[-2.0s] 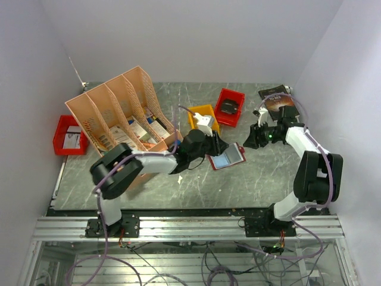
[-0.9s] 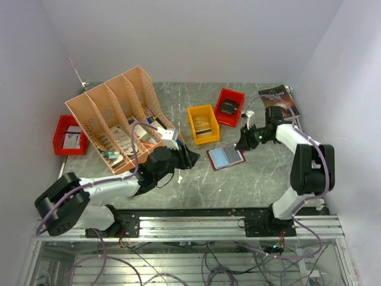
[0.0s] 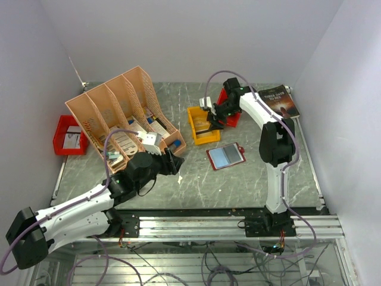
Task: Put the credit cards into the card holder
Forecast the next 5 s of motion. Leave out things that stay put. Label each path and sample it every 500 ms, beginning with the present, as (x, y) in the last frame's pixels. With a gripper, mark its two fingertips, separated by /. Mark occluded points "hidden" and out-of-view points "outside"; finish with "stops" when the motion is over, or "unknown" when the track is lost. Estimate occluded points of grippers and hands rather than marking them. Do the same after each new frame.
yellow plastic bin: (204, 125) (204, 125) (204, 131) (205, 138) (205, 141) (206, 142) (207, 145) stops
red card holder: (226, 156) (226, 156) (227, 158) (229, 159) (229, 160) stops
gold credit card: (203, 130) (204, 131) (204, 137) (205, 144) (205, 147) (205, 148) (206, 151) (205, 153) stops
robot's left gripper: (171, 156)/(182, 158) (168, 158)/(179, 159) (167, 159)/(179, 160) (168, 160)/(178, 162) (180, 168)/(185, 168) (196, 171)/(199, 171) stops
robot's right gripper: (208, 130)/(207, 121) (204, 134)/(203, 125) (204, 143)/(203, 140) (201, 152)/(199, 147) (205, 153)/(201, 144) (205, 153)/(203, 146) (204, 156)/(203, 152) (206, 158)/(205, 156) (207, 160)/(207, 158) (204, 161)/(204, 159) (203, 162)/(202, 161)

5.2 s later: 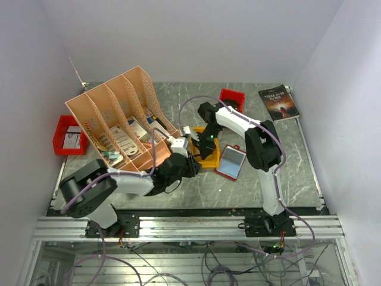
gold credit card: (202, 153) (201, 140) (203, 135) (202, 135) (201, 137) (200, 139) (199, 143) stops
robot's left gripper: (197, 165)/(201, 165) (186, 159)/(190, 159) (182, 159)/(186, 159) (181, 161)/(185, 161) stops
robot's right gripper: (202, 159)/(202, 158) (201, 144)/(201, 144) (201, 135)/(201, 135) (206, 137)/(206, 137) (204, 138)/(205, 139) (198, 138)/(199, 139) (196, 142)/(198, 142) (195, 142)/(196, 142) (192, 143)/(195, 143) (194, 144)/(195, 144) (198, 140)/(199, 140)

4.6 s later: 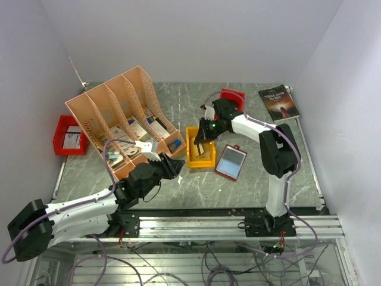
gold credit card: (198, 147) (199, 145) (198, 148) (198, 148) (198, 148) (200, 144) (203, 138) (205, 134) (207, 129) (208, 127) (210, 136)
robot's left gripper: (179, 160)/(184, 160) (179, 161)/(184, 161) (179, 161)/(184, 161) (179, 161)/(184, 161) (179, 161)/(184, 161) (179, 161)/(184, 161) (179, 158)/(189, 159) (186, 145)/(196, 147) (203, 132)/(209, 134) (212, 132)/(212, 132) (210, 140)/(210, 140)
robot's right gripper: (195, 143)/(196, 143) (197, 140)/(199, 140) (195, 143)/(197, 143) (196, 142)/(198, 142) (195, 143)/(197, 143) (198, 141)/(198, 141) (204, 129)/(205, 129) (212, 118)/(212, 117) (213, 120)/(213, 119) (213, 120)/(213, 120) (214, 130)/(212, 122)

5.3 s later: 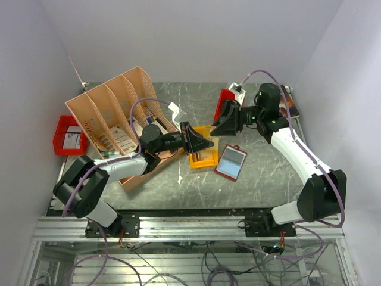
robot's right gripper: (210, 133)/(208, 130) (207, 130)/(207, 129) (207, 124)/(207, 124) (207, 123)/(207, 123) (207, 123)/(207, 123) (207, 124)/(207, 123) (213, 125)/(215, 122) (213, 128)/(213, 125) (210, 128)/(210, 127) (205, 128)/(205, 128) (204, 132)/(204, 131)

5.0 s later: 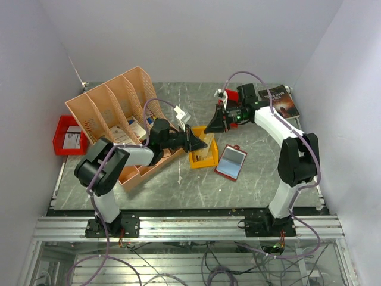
gold credit card: (205, 144) (204, 144) (203, 141) (204, 135) (205, 129) (201, 143) (202, 153) (202, 159) (200, 165) (204, 163) (205, 163)
robot's left gripper: (206, 146)/(206, 146) (204, 145)/(205, 146) (199, 138)/(203, 141) (193, 128)/(199, 131) (189, 128)/(196, 134) (201, 144)/(201, 144) (200, 156)/(200, 156) (204, 159)/(204, 159) (201, 166)/(201, 166) (206, 162)/(206, 162) (202, 163)/(205, 166)
robot's right gripper: (204, 132)/(204, 131) (202, 134)/(202, 133) (202, 132)/(202, 132) (202, 124)/(202, 124) (204, 119)/(204, 118) (198, 132)/(198, 132) (214, 145)/(213, 127) (215, 151)/(212, 136) (214, 153)/(213, 138) (206, 156)/(205, 148) (204, 155)/(204, 155)

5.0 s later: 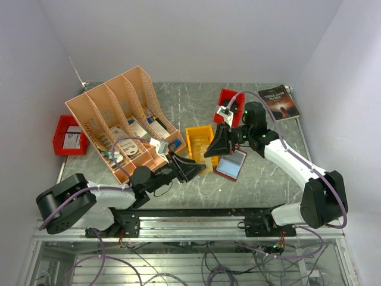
yellow plastic bin: (202, 147) (202, 147) (202, 147) (202, 147) (202, 147) (198, 137) (193, 127) stops
red card holder: (231, 163) (231, 163) (231, 163) (231, 163) (231, 163) (231, 163) (231, 163) (230, 163) (224, 167) (213, 175) (214, 175)
gold credit card: (205, 163) (205, 163) (204, 166) (195, 170) (183, 168) (181, 170) (181, 171) (182, 171) (186, 174) (195, 180) (204, 176)
robot's left gripper: (203, 163)/(205, 166) (200, 162)/(202, 164) (202, 159)/(202, 159) (192, 164)/(192, 164) (178, 162)/(178, 162) (176, 165)/(176, 165) (177, 166)/(177, 166) (179, 167)/(179, 167) (179, 166)/(179, 166) (191, 175)/(191, 175) (204, 172)/(204, 172)
robot's right gripper: (204, 155)/(204, 154) (204, 154)/(204, 154) (204, 158)/(204, 157) (210, 143)/(211, 133) (211, 176)/(211, 175) (204, 161)/(204, 160) (211, 142)/(212, 138) (243, 146)/(243, 145) (238, 164)/(238, 163) (235, 167)/(235, 164) (228, 164)/(232, 157)

